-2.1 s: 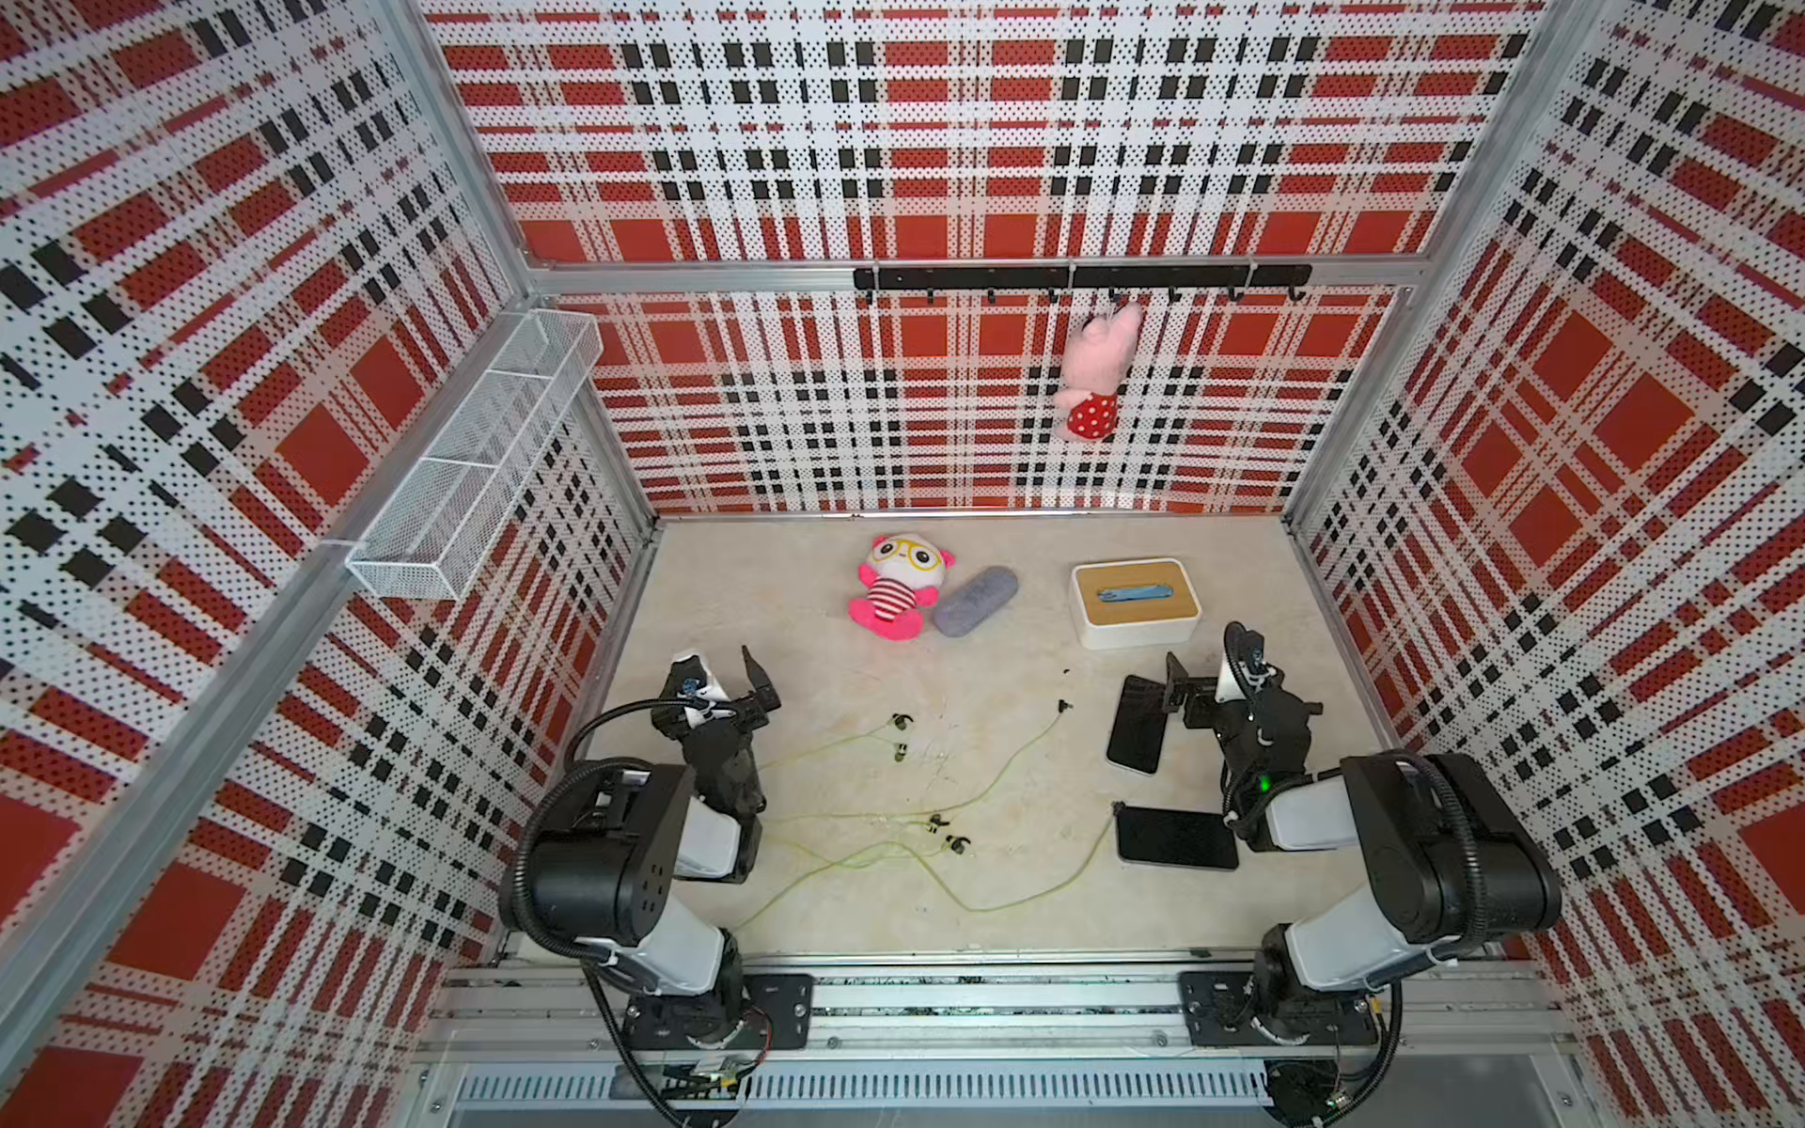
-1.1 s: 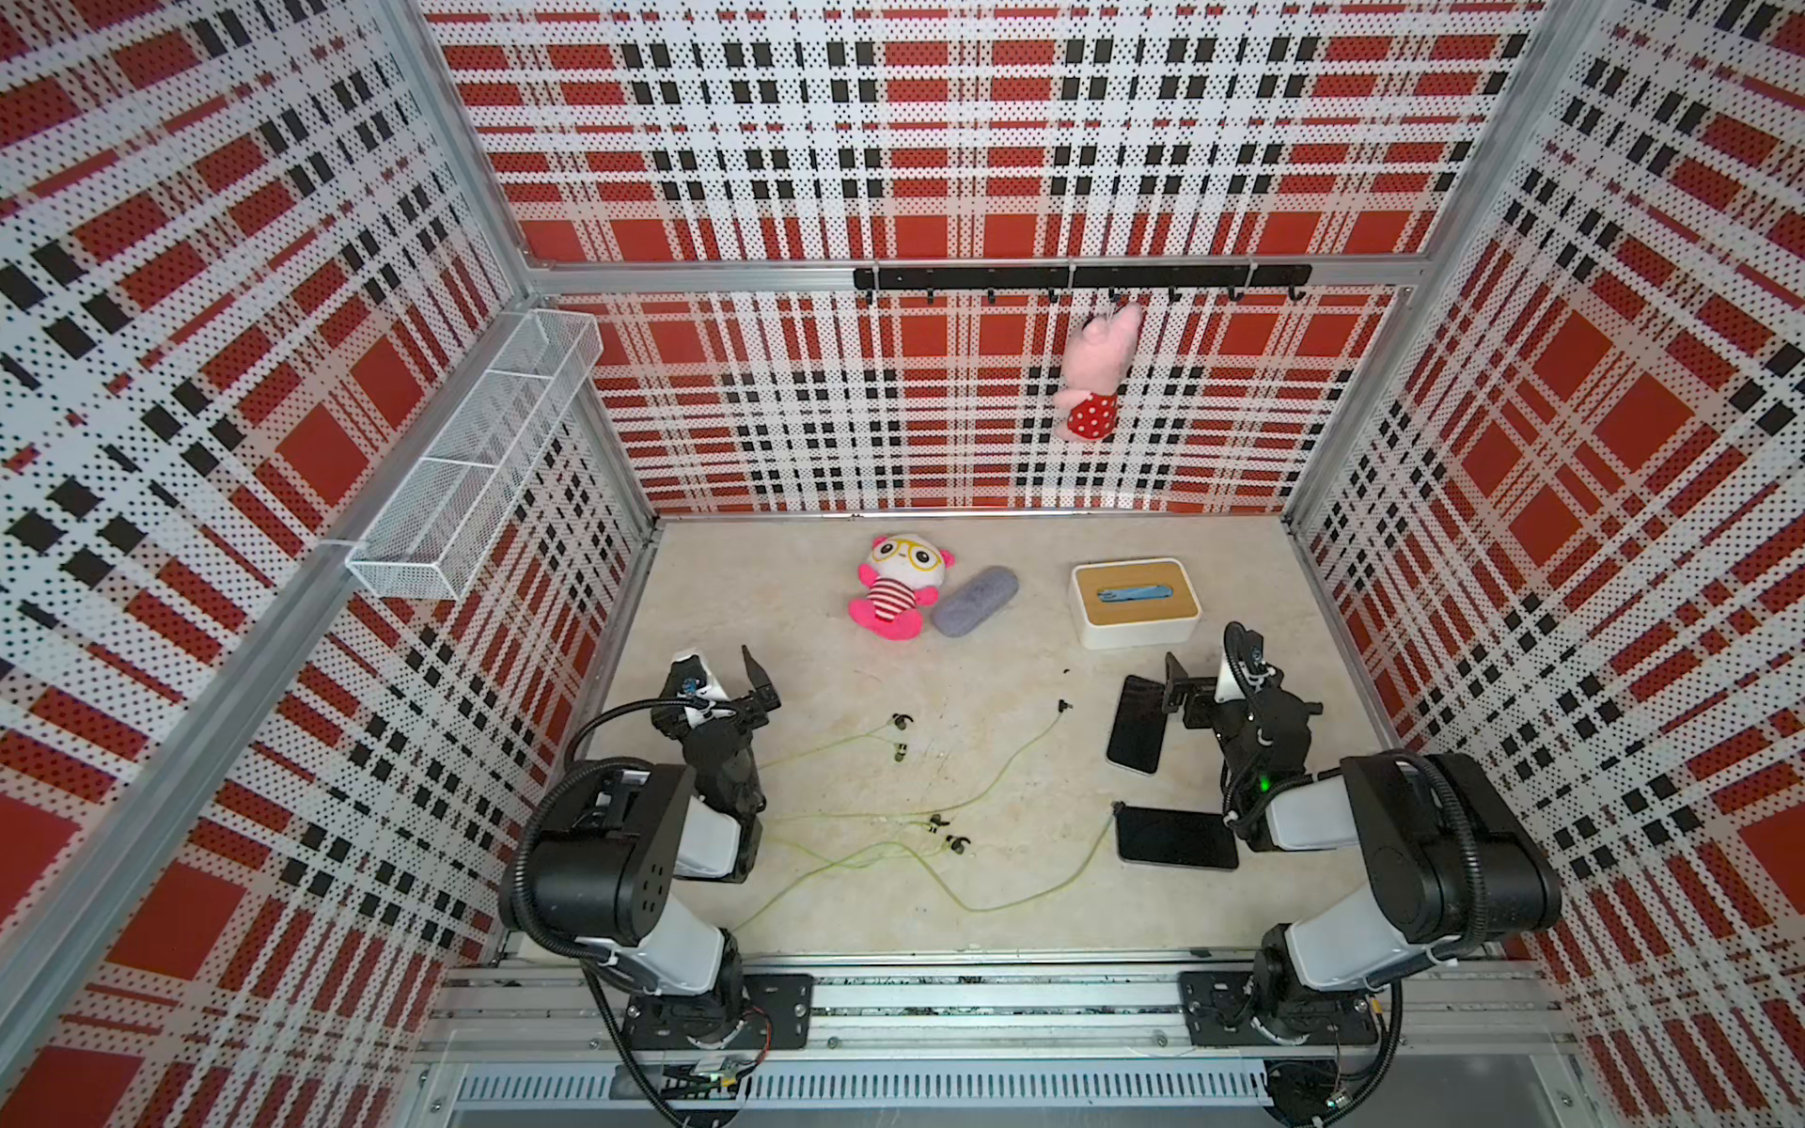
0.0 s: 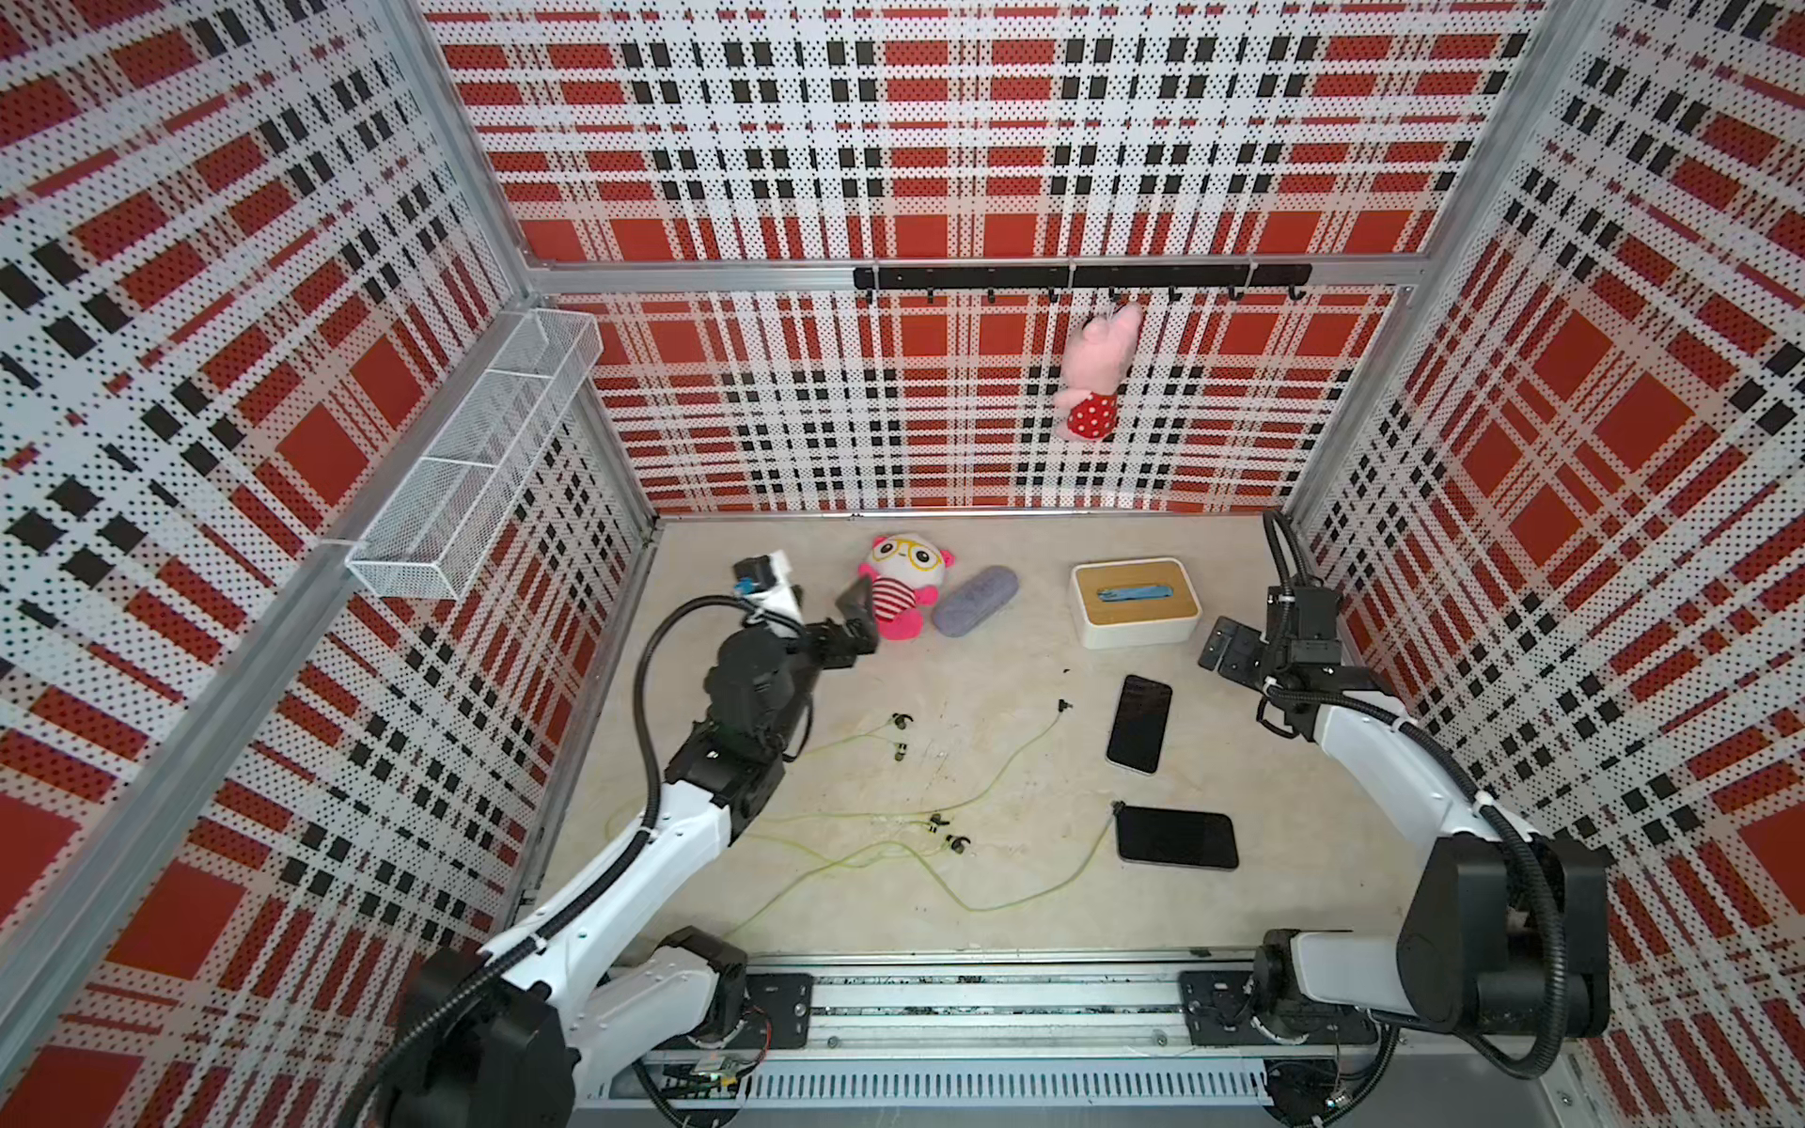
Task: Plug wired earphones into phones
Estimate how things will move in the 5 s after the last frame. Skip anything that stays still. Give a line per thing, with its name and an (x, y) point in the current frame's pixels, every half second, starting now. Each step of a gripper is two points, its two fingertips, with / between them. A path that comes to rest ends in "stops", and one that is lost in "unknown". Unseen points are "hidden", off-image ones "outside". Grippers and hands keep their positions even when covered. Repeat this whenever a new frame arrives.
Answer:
robot's left gripper: (801, 589)/(868, 581) (1110, 767)/(1153, 800) (1115, 797)/(1142, 818) (1095, 818)/(1117, 837) (1102, 822)/(1112, 831) (1110, 816)/(1111, 816) (1060, 711)/(1061, 712) (1045, 732)/(1045, 733) (1046, 749)/(1046, 751) (1045, 753)/(1046, 754) (1030, 709)/(1053, 772)
robot's right gripper: (1219, 639)/(1288, 669) (1226, 664)/(1294, 699) (1236, 704)/(1301, 742) (1237, 707)/(1301, 746) (1236, 710)/(1301, 750) (1236, 701)/(1303, 736) (1199, 660)/(1244, 657) (1083, 710)/(1090, 668) (1068, 750)/(1066, 711) (1061, 752)/(1060, 734) (1062, 749)/(1061, 744)

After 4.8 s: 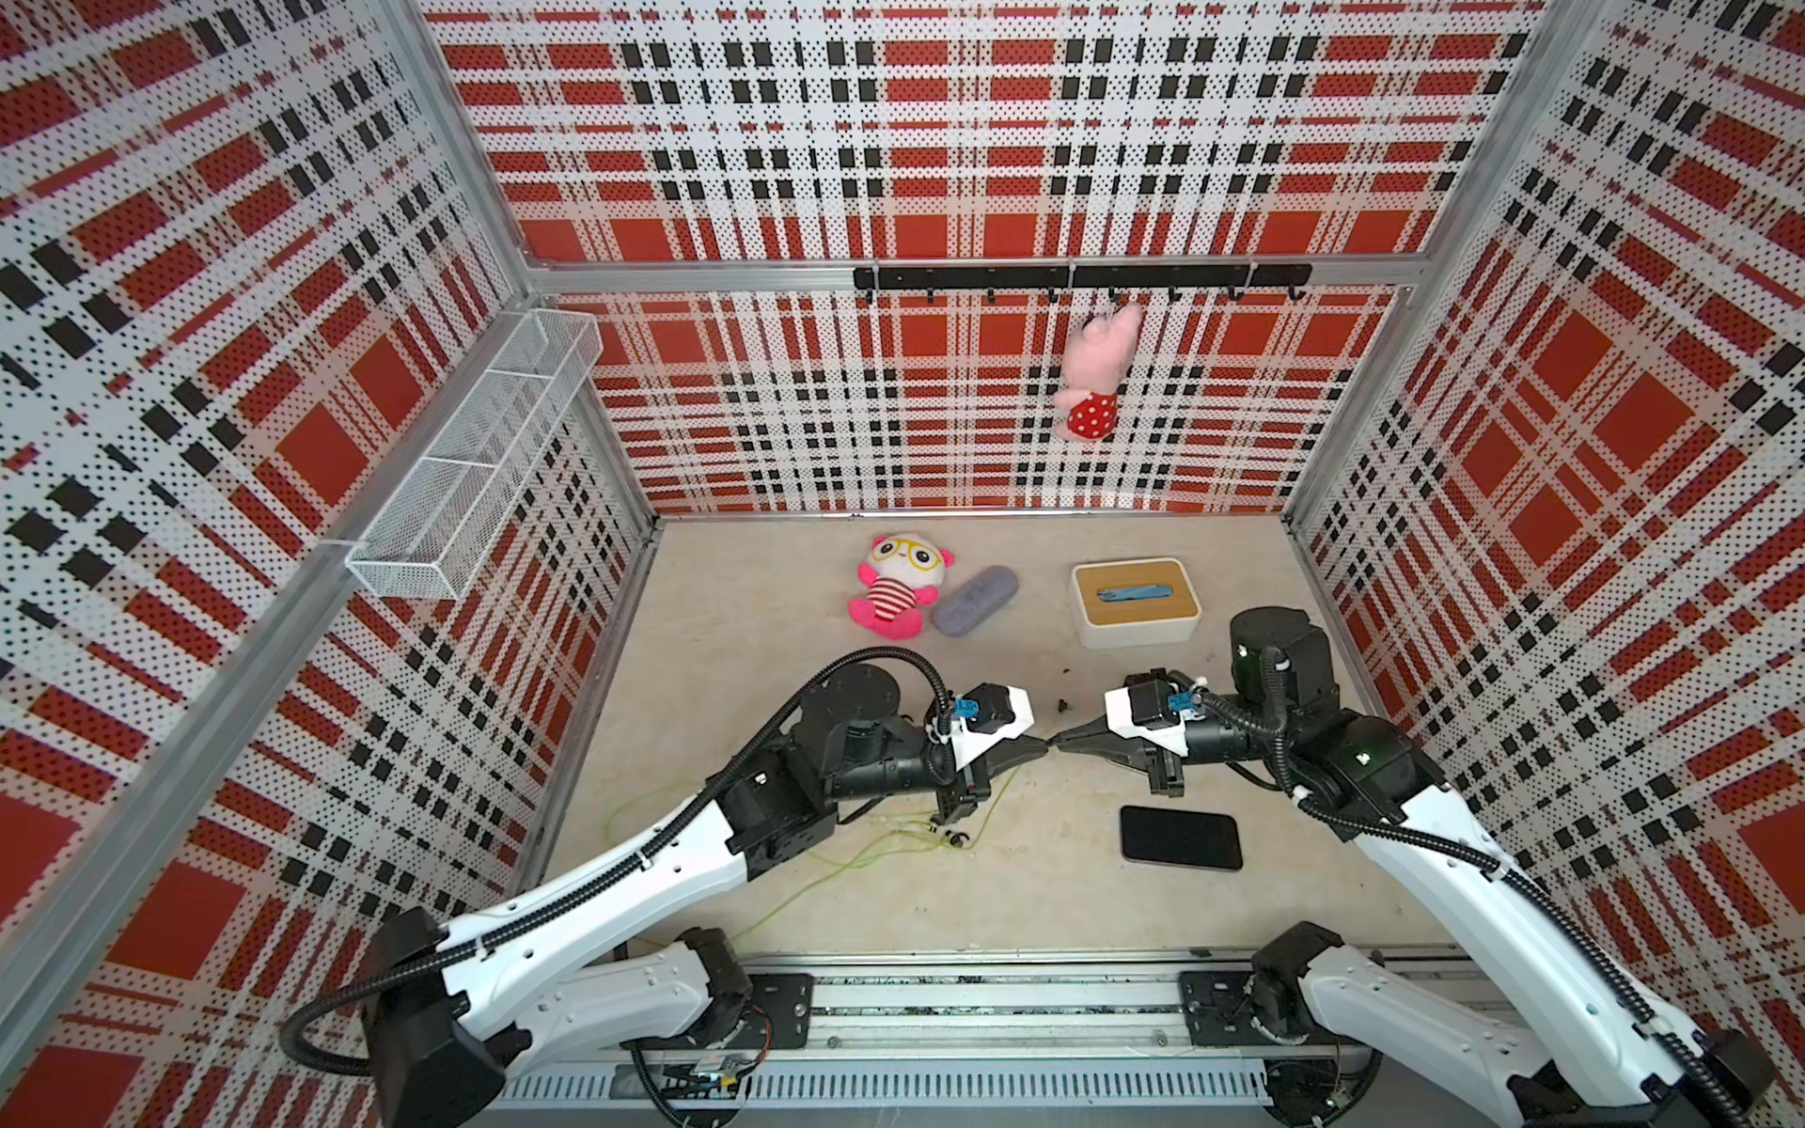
black smartphone: (1182, 838) (1182, 838) (1182, 838) (1182, 838) (1182, 838) (1182, 838) (1182, 838) (1182, 838) (1177, 819) (1166, 749) (1167, 752)
robot's left gripper: (1043, 746)/(1044, 750) (1048, 725)/(1064, 767) (1060, 743)/(1066, 764) (1064, 755)/(1065, 761) (1016, 749)/(1019, 752) (1018, 779)/(1022, 780) (1007, 803)/(1010, 804) (1009, 807)/(1012, 809) (1032, 792)/(1036, 793) (1085, 739)/(1089, 741) (1085, 748)/(1089, 749)
robot's right gripper: (1060, 745)/(1060, 741) (1068, 763)/(1068, 759) (1070, 758)/(1070, 754) (1071, 771)/(1070, 744) (1120, 840)/(1121, 768) (1174, 885)/(1170, 808) (1186, 873)/(1182, 799) (1185, 870)/(1179, 805) (1177, 855)/(1178, 801) (1149, 766)/(1169, 712) (1147, 778)/(1167, 721)

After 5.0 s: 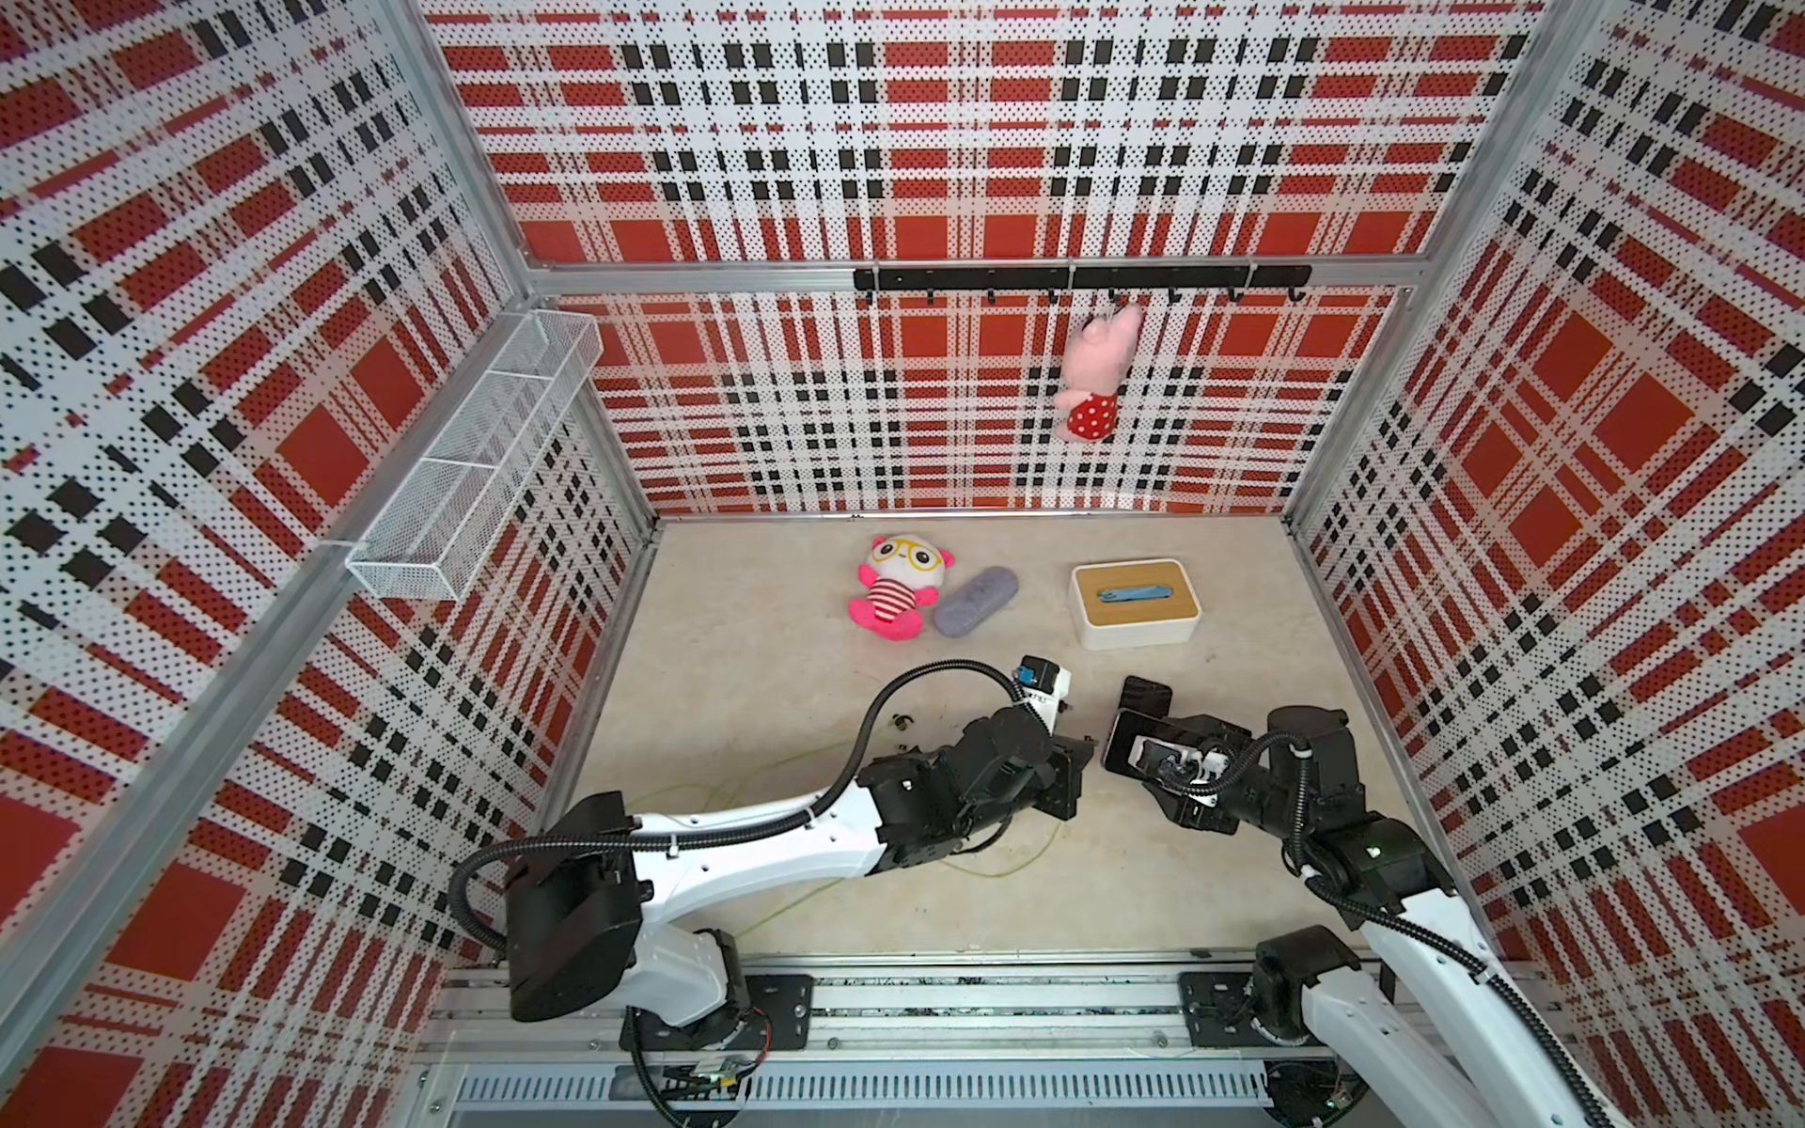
black smartphone: (1168, 753) (1168, 759) (1168, 759) (1168, 759) (1168, 761) (1168, 774) (1168, 812) (1170, 823) (1172, 834) stops
robot's left gripper: (1085, 748)/(1090, 749) (1095, 750)/(1099, 751) (1097, 753)/(1101, 755) (1094, 755)/(1098, 756) (1100, 757)/(1103, 759) (1093, 755)/(1112, 762) (947, 701)/(1012, 708) (833, 688)/(899, 678) (806, 674)/(876, 661) (1004, 658)/(1045, 667) (1055, 683)/(1078, 690)
robot's right gripper: (1147, 780)/(1166, 722) (1146, 788)/(1163, 729) (1145, 788)/(1162, 730) (1147, 789)/(1162, 730) (1147, 790)/(1163, 731) (1149, 796)/(1165, 737) (1166, 857)/(1169, 798) (1179, 875)/(1179, 817) (1172, 847)/(1183, 772) (1153, 677)/(1225, 645) (1199, 709)/(1261, 732)

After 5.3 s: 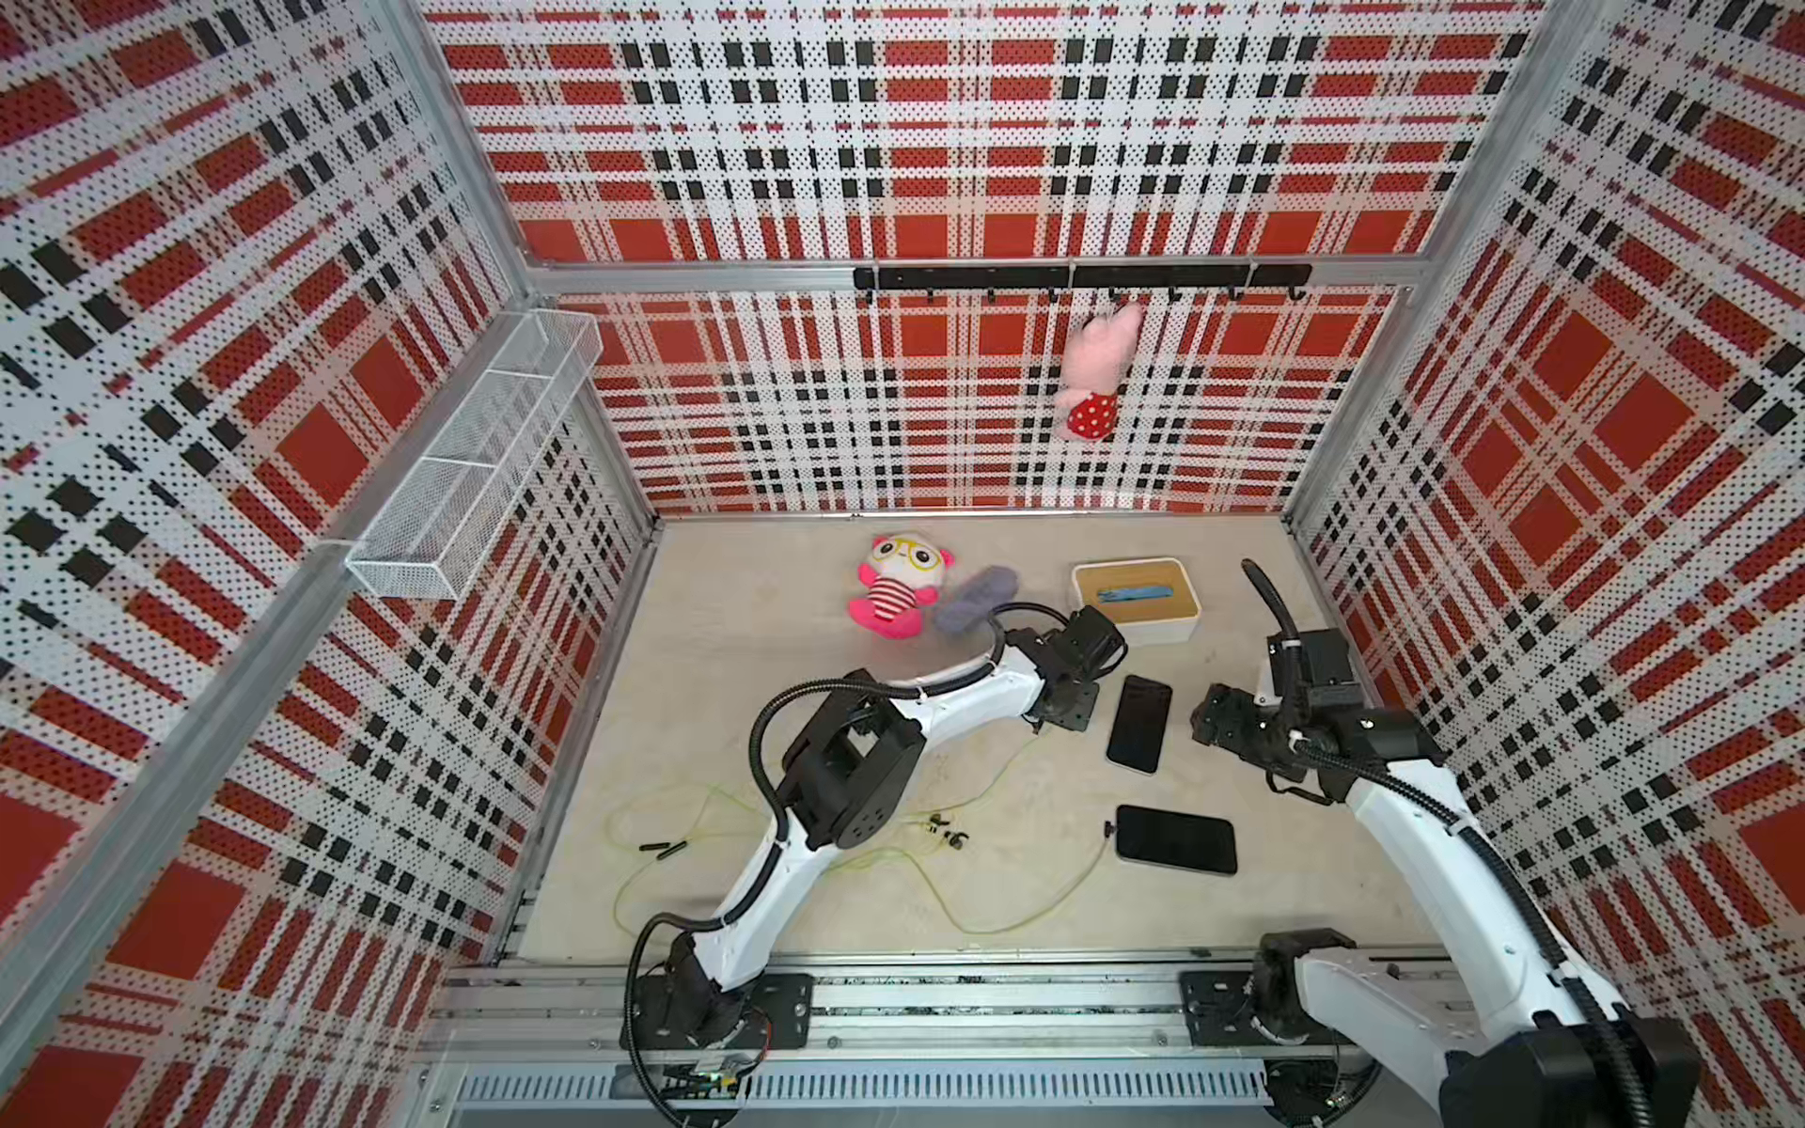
robot's left gripper: (1053, 702)/(1073, 710) (1058, 713)/(1069, 718) (1058, 719)/(1059, 719) (1061, 706)/(1062, 707) (1099, 714)/(1100, 715) (1114, 747)/(1136, 767) (1092, 736)/(1108, 759) (1074, 760)/(1088, 783) (1063, 767)/(1075, 790) (1049, 792)/(1056, 807) (1053, 815)/(1054, 817)
robot's right gripper: (1198, 716)/(1256, 742) (1196, 728)/(1252, 751) (1191, 728)/(1245, 749) (1155, 703)/(1200, 721) (1136, 660)/(1162, 684) (1184, 695)/(1231, 725) (1229, 718)/(1285, 756) (1231, 724)/(1288, 762) (1228, 724)/(1286, 762) (1225, 735)/(1282, 772) (1178, 769)/(1227, 805)

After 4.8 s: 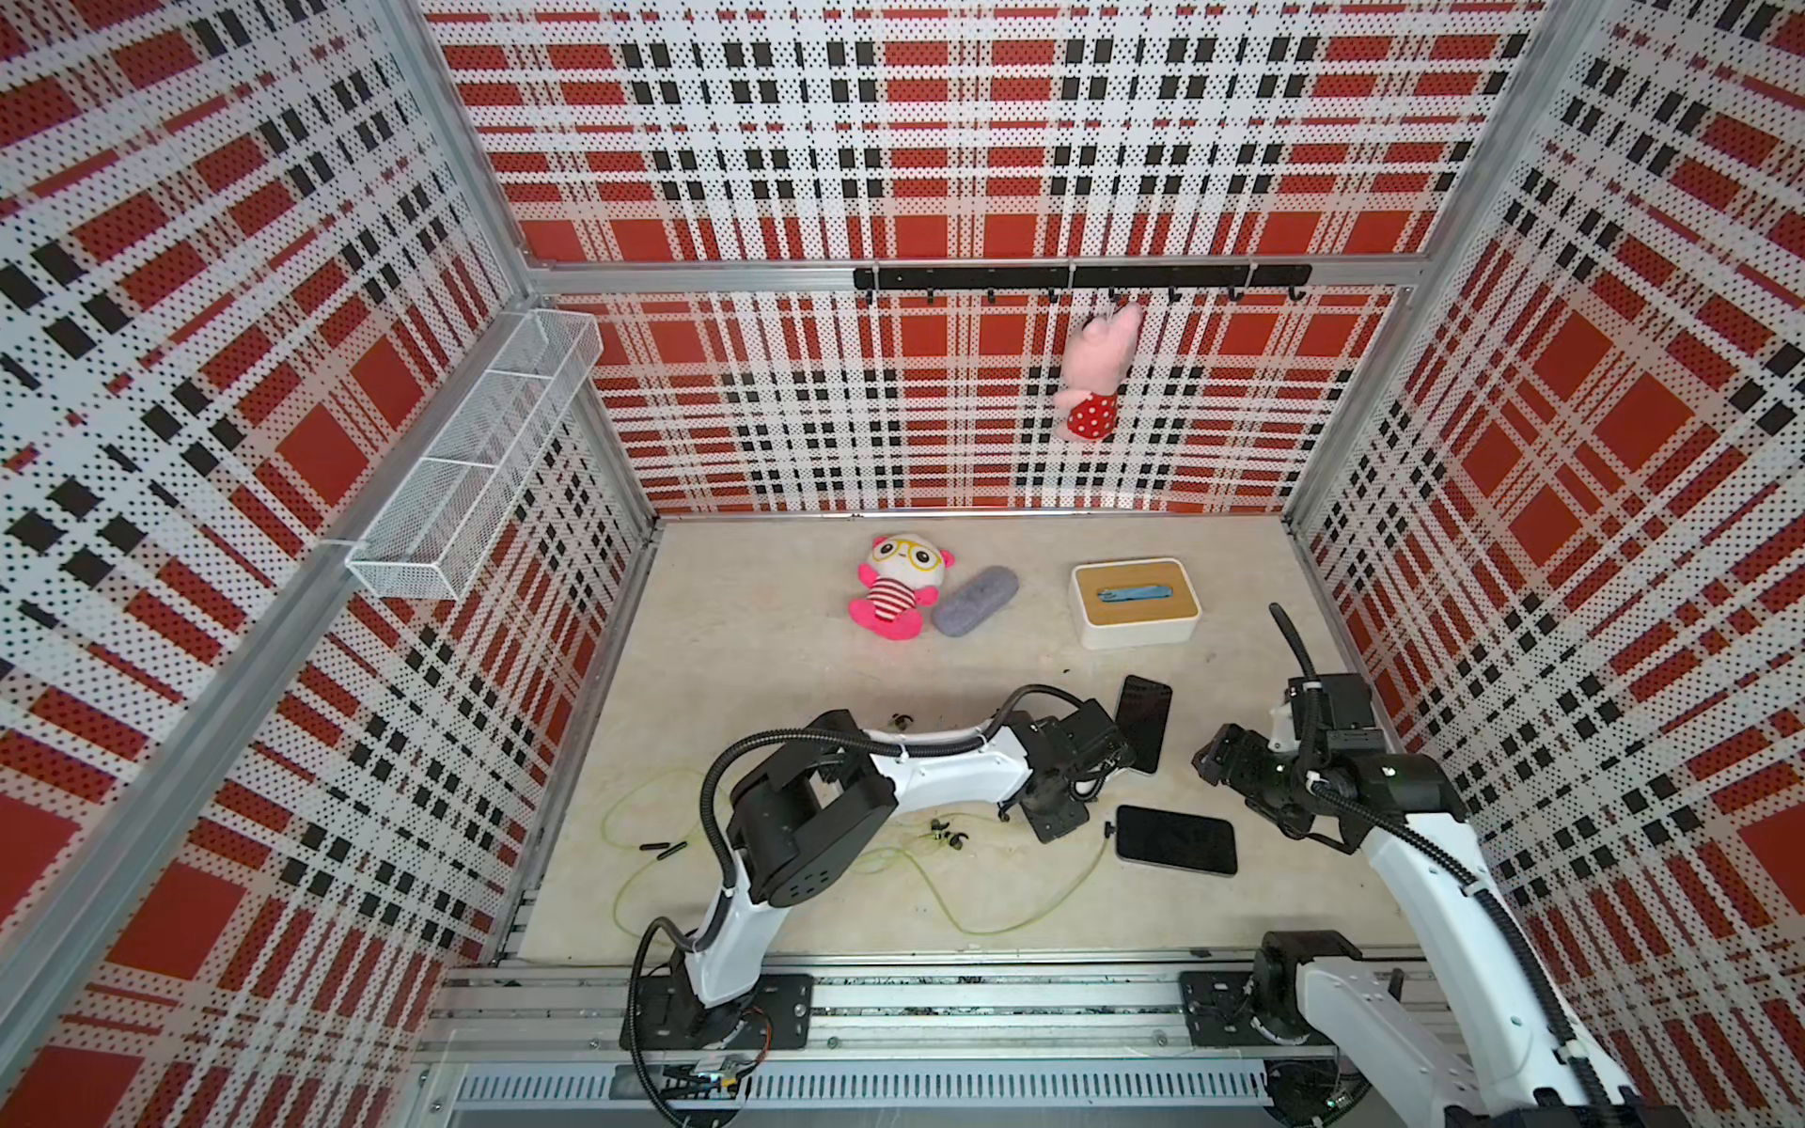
robot's left gripper: (1052, 815)/(1053, 817) (1051, 811)/(1051, 812) (1043, 811)/(1044, 812) (1055, 825)/(1056, 826) (1058, 832)/(1059, 833) (1057, 832)/(1058, 833) (1052, 829)/(1053, 830) (1022, 809)/(1043, 824) (1122, 815)/(1163, 846) (1093, 821)/(1118, 841) (1107, 821)/(1111, 825)
robot's right gripper: (1198, 759)/(1252, 796) (1169, 768)/(1213, 800) (1115, 784)/(1137, 819) (1106, 789)/(1120, 826) (1095, 784)/(1104, 818) (1097, 791)/(1106, 826) (1086, 786)/(1098, 824) (1091, 754)/(1116, 801) (1150, 691)/(1204, 718) (1212, 684)/(1269, 708) (1211, 688)/(1268, 704)

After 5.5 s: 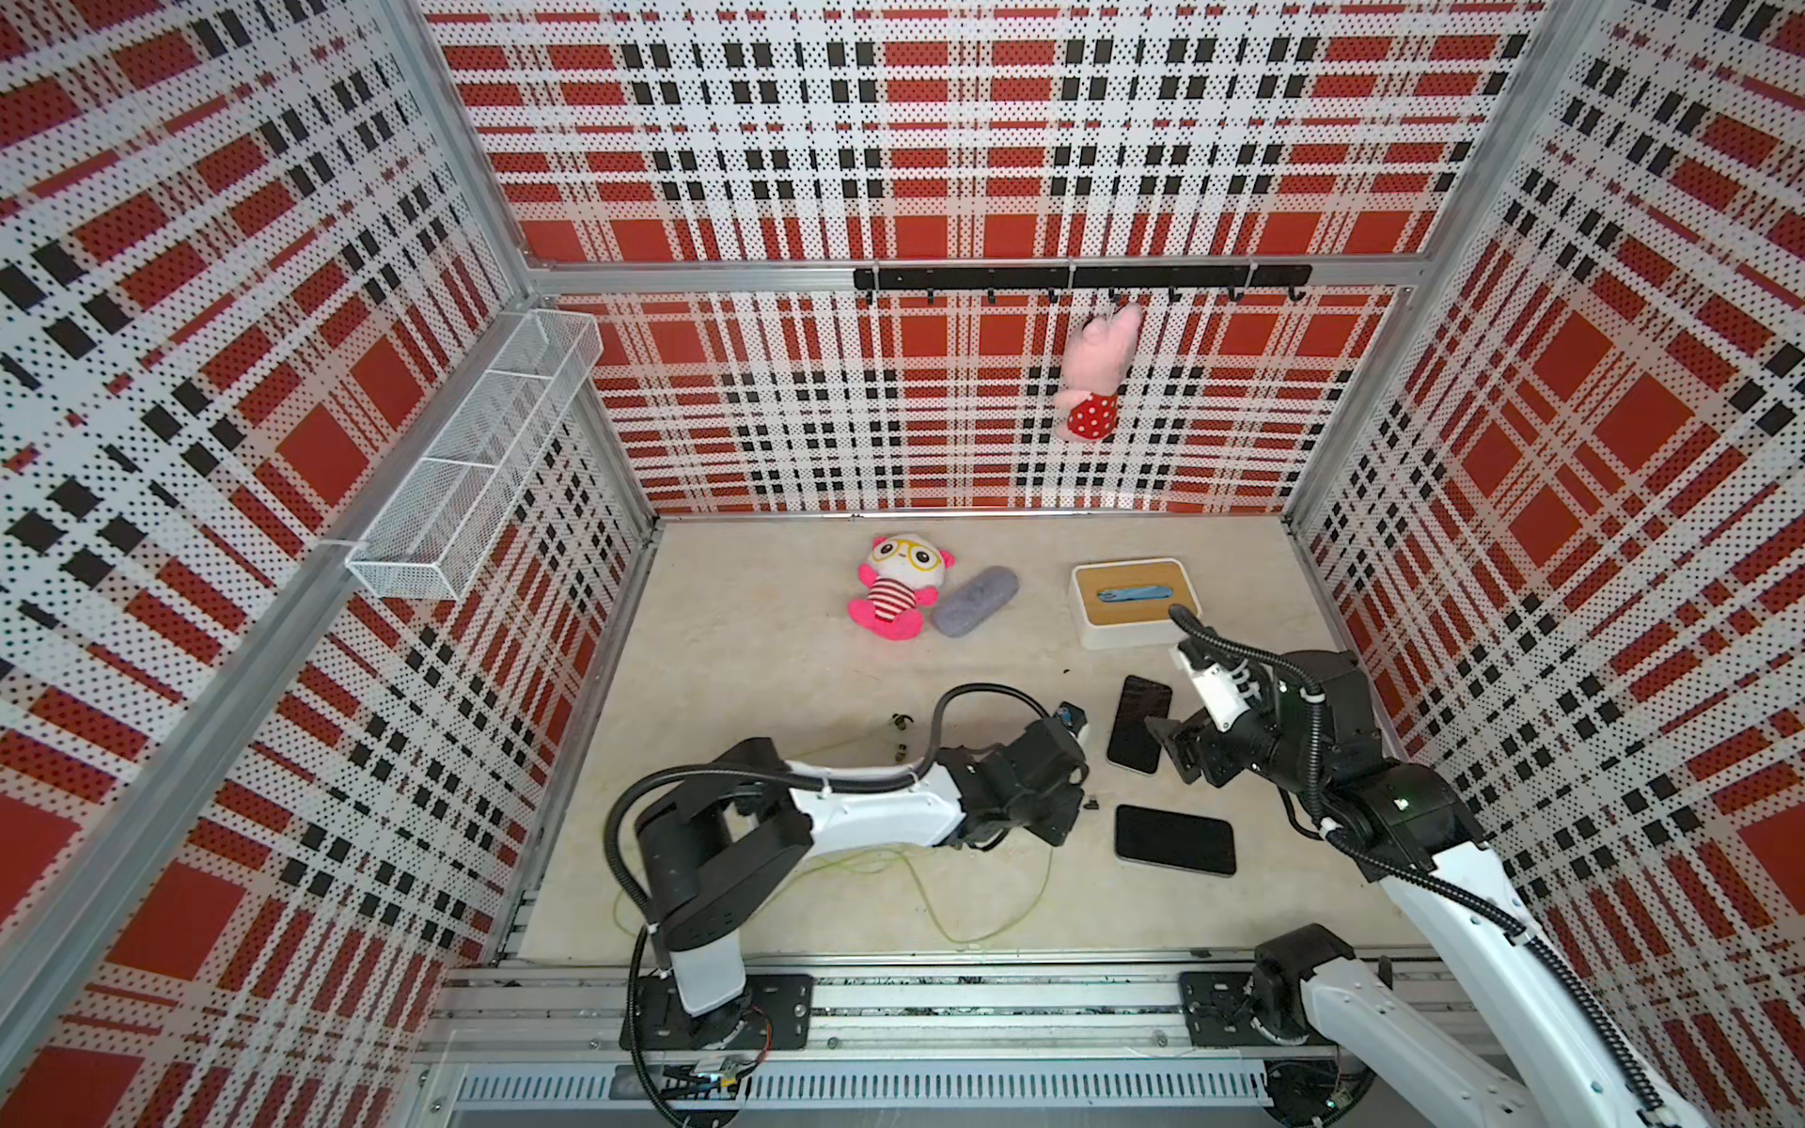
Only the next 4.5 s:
black smartphone: (1173, 840) (1173, 840) (1173, 840) (1173, 840) (1172, 836) (1164, 802) (1160, 735) (1164, 717) stops
robot's left gripper: (1064, 800)/(1069, 802) (1037, 790)/(1039, 792) (1033, 790)/(1035, 792) (1030, 798)/(1032, 799) (1023, 805)/(1024, 807) (1025, 787)/(1027, 788) (1064, 708)/(1065, 710) (1093, 727)/(1095, 729) stops
robot's right gripper: (1150, 722)/(1205, 682) (1171, 850)/(1169, 773) (1186, 874)/(1180, 799) (1187, 875)/(1180, 800) (1181, 869)/(1175, 814) (1158, 829)/(1160, 773) (1140, 760)/(1157, 700) (1137, 746)/(1155, 684) stops

